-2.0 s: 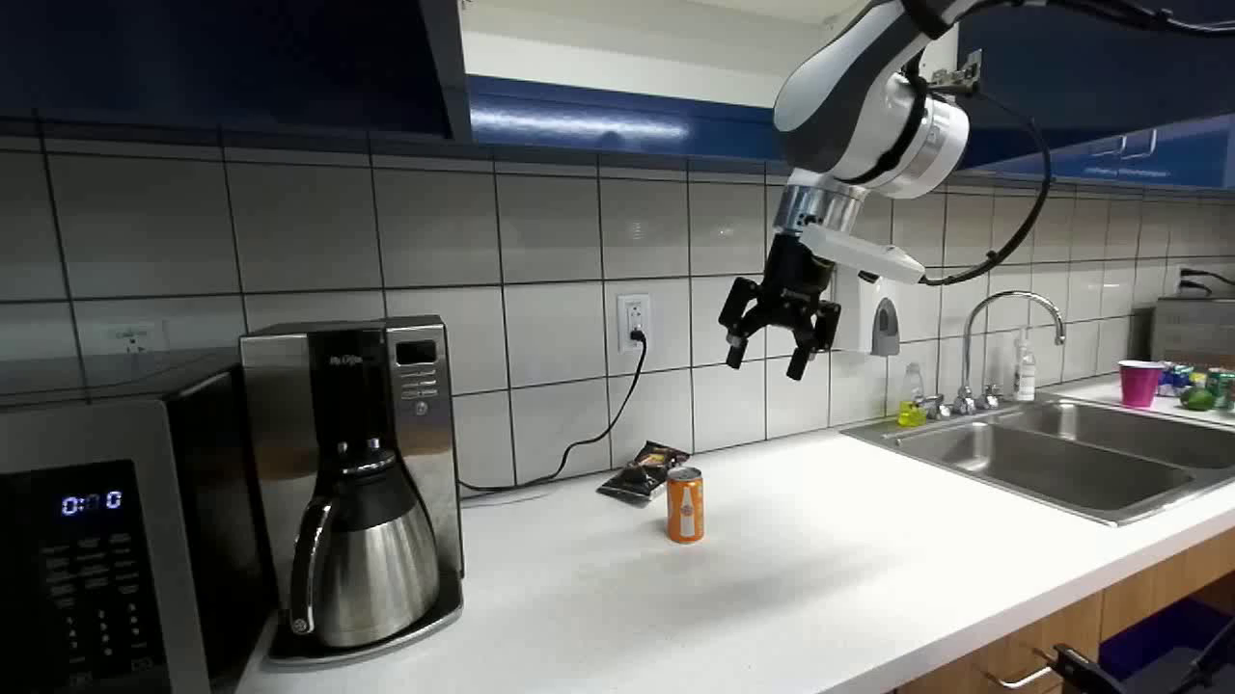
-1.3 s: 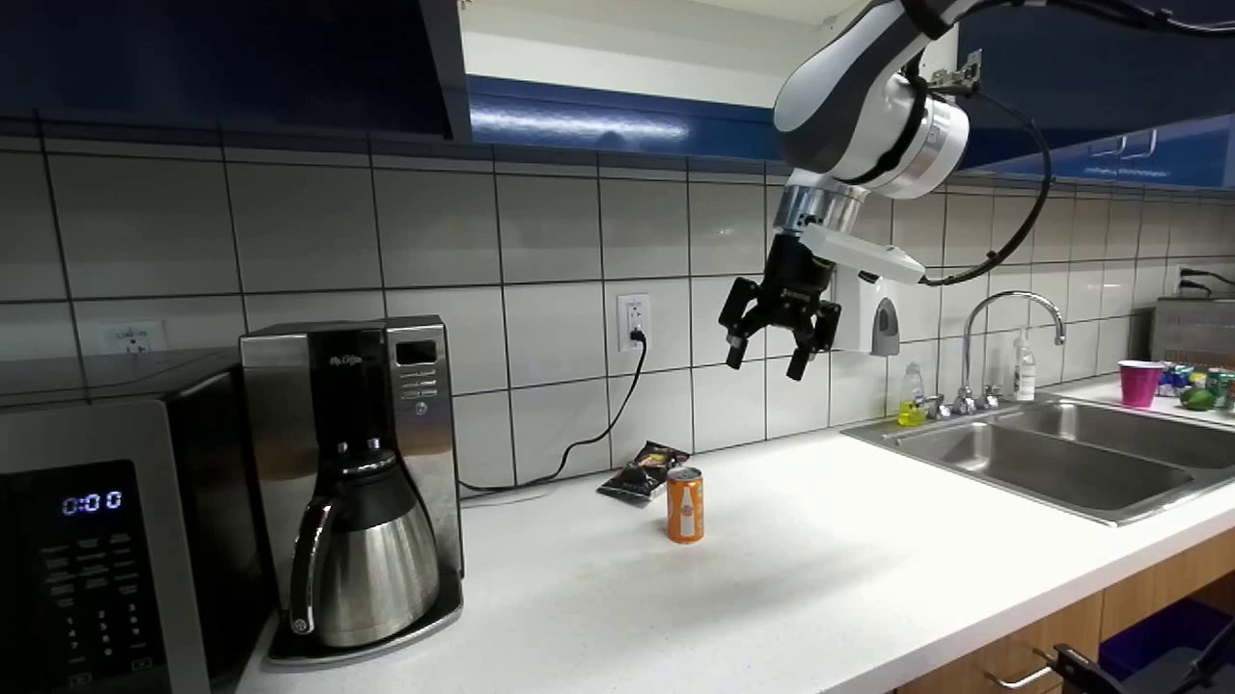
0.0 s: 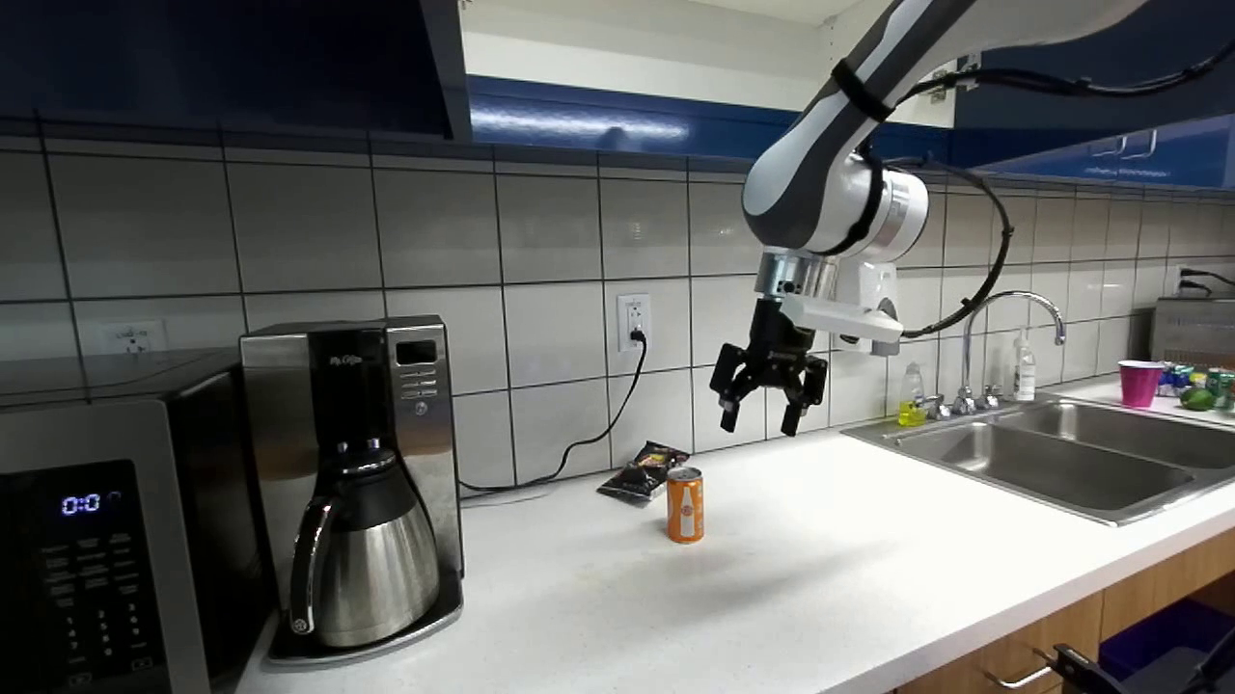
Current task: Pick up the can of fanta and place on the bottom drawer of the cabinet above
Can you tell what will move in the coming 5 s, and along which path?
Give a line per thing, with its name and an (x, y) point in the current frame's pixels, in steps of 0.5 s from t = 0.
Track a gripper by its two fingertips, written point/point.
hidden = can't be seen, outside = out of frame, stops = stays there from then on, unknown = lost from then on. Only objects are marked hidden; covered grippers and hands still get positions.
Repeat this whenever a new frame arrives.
gripper: (785, 432)/(731, 430) (782, 479)/(731, 484) (762, 511)/(715, 522) (735, 511)/(691, 526) (720, 500)/(676, 514) (714, 498)/(671, 512) (707, 496)/(664, 510) (701, 494)/(658, 509) (689, 496)/(661, 506) (689, 494)/(660, 503) (685, 479)/(655, 487)

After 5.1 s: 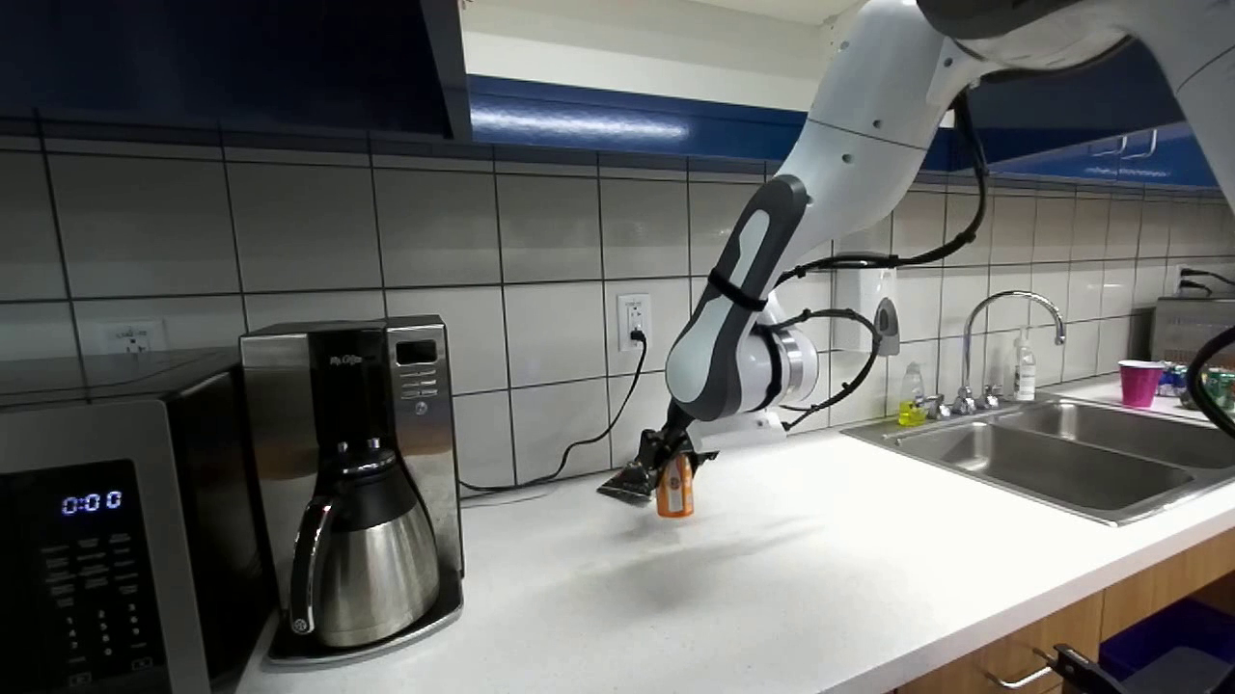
orange Fanta can: (675, 482) (680, 454) (697, 407) (703, 328) (697, 220) (687, 104) (680, 40) (673, 33) (670, 42) (669, 53) (668, 64)
gripper: (685, 477)/(655, 484) (690, 450)/(658, 456) (708, 410)/(674, 414) (716, 340)/(679, 343) (711, 230)/(672, 228) (701, 114)/(660, 107) (696, 45)/(654, 36) (690, 39)/(649, 32) (694, 36)/(654, 32) (693, 47)/(654, 43) (684, 75)/(647, 72)

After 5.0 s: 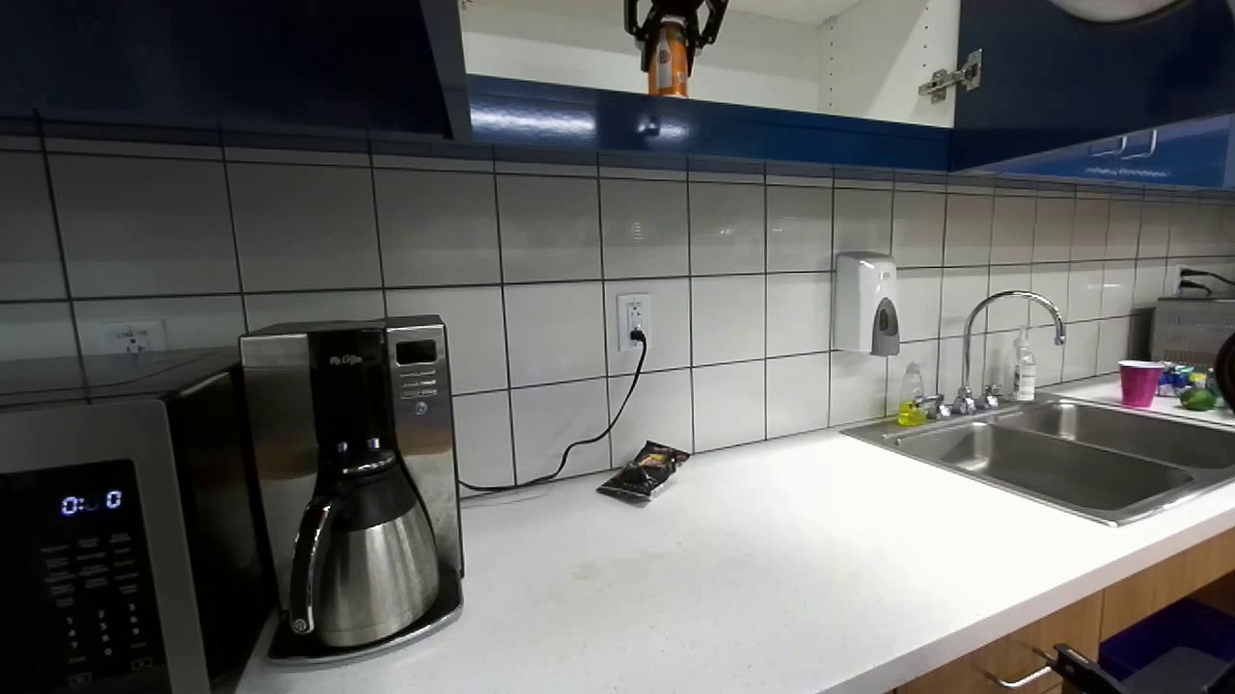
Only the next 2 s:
gripper: (684, 75)/(647, 72) (683, 80)/(637, 76) (685, 78)/(630, 72) (686, 46)/(628, 36) (700, 37)/(638, 22)

